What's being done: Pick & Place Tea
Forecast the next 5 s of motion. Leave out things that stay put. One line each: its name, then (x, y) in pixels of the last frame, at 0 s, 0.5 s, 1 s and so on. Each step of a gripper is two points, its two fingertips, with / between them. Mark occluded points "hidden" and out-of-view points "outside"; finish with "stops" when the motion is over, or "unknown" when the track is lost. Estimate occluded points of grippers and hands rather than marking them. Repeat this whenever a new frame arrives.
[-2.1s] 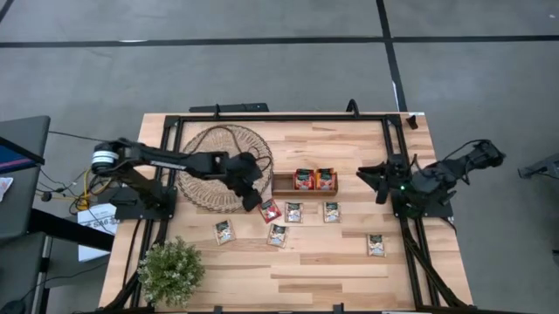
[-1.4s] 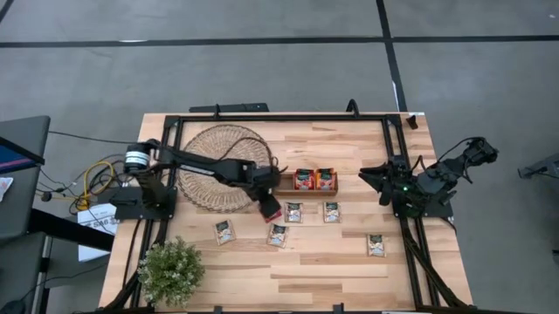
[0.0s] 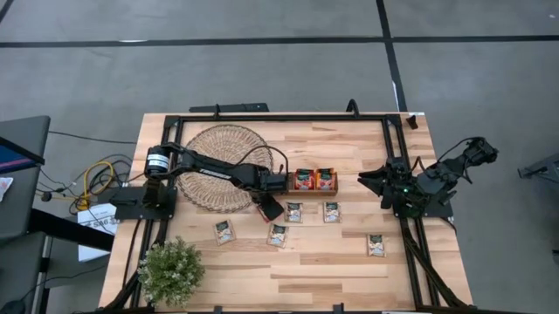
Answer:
red tea packet: (270, 210) (285, 199) (299, 188) (313, 179) (317, 179) (318, 179) (318, 179) (318, 178) (316, 176) (306, 175) (297, 176)
robot's left gripper: (264, 203)/(267, 207) (265, 205)/(265, 205) (275, 192)/(275, 192) (310, 171)/(310, 171) (315, 170)/(315, 170) (314, 168)/(314, 168) (314, 168)/(314, 168) (313, 168)/(313, 168) (304, 160)/(304, 162) (259, 161)/(261, 165) (244, 164)/(247, 167)
robot's right gripper: (358, 179)/(358, 175) (358, 179)/(358, 175) (358, 179)/(358, 175) (347, 183)/(347, 175) (330, 176)/(333, 165) (316, 174)/(319, 162) (314, 171)/(315, 165) (316, 168)/(316, 168) (316, 167)/(316, 167) (309, 171)/(309, 171) (301, 169)/(301, 169)

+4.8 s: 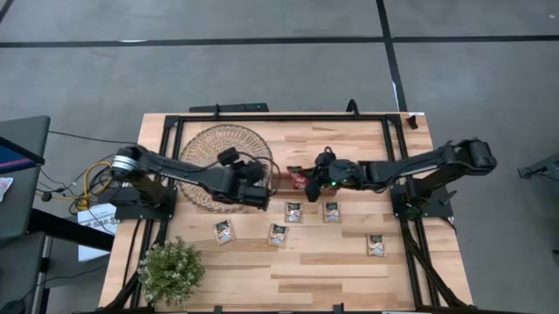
robot's right gripper: (299, 172)/(299, 172) (300, 169)/(300, 169) (300, 169)/(300, 169) (299, 171)/(299, 171) (297, 171)/(300, 168) (301, 175)/(303, 173) (304, 184)/(304, 184) (308, 181)/(308, 181) (304, 181)/(304, 181) (302, 183)/(302, 183) (310, 182)/(310, 182)

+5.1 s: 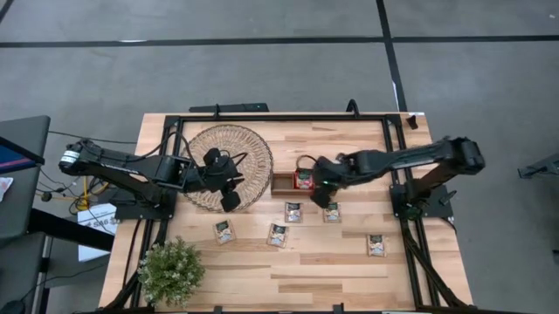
robot's right gripper: (319, 183)/(319, 183) (372, 214)/(372, 214) (385, 237)/(386, 232) (380, 241)/(384, 234) (379, 243)/(383, 237) (378, 240)/(383, 235) (380, 236)/(381, 236) (377, 242)/(382, 237) (374, 243)/(380, 238) (375, 242)/(379, 238) (378, 239)/(378, 239)

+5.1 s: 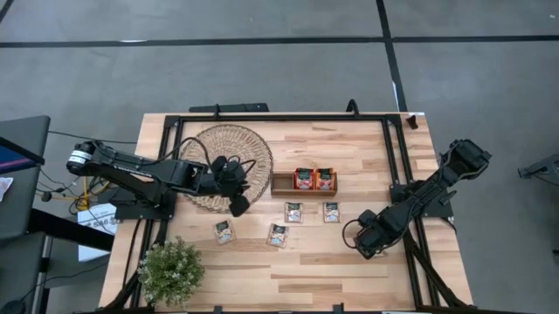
beige tea packet: (375, 247) (349, 226) (323, 205) (302, 192) (295, 192) (293, 193) (291, 192) (288, 186) (285, 179) (283, 174) (285, 172)
robot's left gripper: (248, 183)/(250, 186) (267, 185)/(268, 189) (275, 184)/(275, 187) (278, 178)/(279, 182) (294, 176)/(295, 184) (292, 182)/(293, 189) (292, 183)/(293, 188) (293, 185)/(293, 185) (288, 175)/(288, 175) (283, 165)/(283, 165) (285, 167)/(285, 167)
robot's right gripper: (378, 238)/(378, 238) (358, 226)/(358, 226) (333, 209)/(333, 209) (311, 189)/(311, 189) (304, 197)/(304, 197) (302, 194)/(302, 194) (301, 195)/(301, 195) (301, 194)/(301, 194) (315, 197)/(316, 192) (325, 201)/(326, 195) (331, 202)/(332, 196)

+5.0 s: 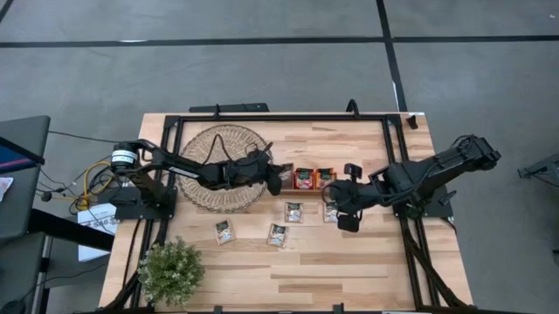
robot's left gripper: (285, 167)/(285, 167) (283, 165)/(283, 165) (284, 164)/(284, 164) (283, 166)/(283, 166) (282, 165)/(284, 167) (283, 164)/(287, 168) (277, 166)/(280, 172) (271, 188)/(273, 193) (264, 187)/(267, 192) (263, 180)/(266, 185) (261, 180)/(264, 185)
robot's right gripper: (331, 202)/(332, 196) (331, 204)/(332, 197) (330, 202)/(331, 196) (329, 203)/(330, 196) (329, 203)/(330, 196) (329, 202)/(330, 196) (334, 204)/(335, 198) (341, 214)/(341, 208) (339, 212)/(344, 204) (335, 208)/(343, 203) (338, 214)/(345, 209)

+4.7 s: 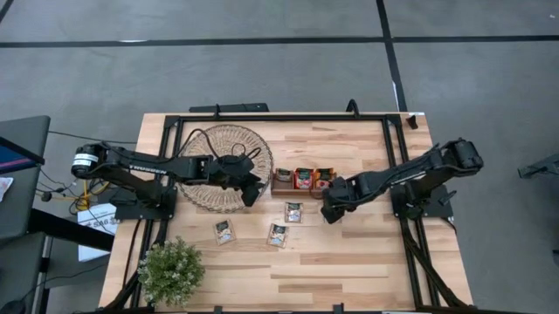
beige tea packet: (331, 212) (333, 213) hidden (352, 224) (352, 224) (353, 224) (357, 223) (359, 223) (360, 223) (361, 223) (353, 225)
robot's right gripper: (335, 211)/(343, 206) (339, 215)/(347, 211) (356, 219)/(362, 214) (354, 217)/(363, 211) (350, 219)/(358, 213) (350, 219)/(356, 215) (357, 215)/(365, 209) (352, 219)/(359, 213) (362, 216)/(369, 211) (361, 216)/(368, 211) (355, 221)/(361, 217)

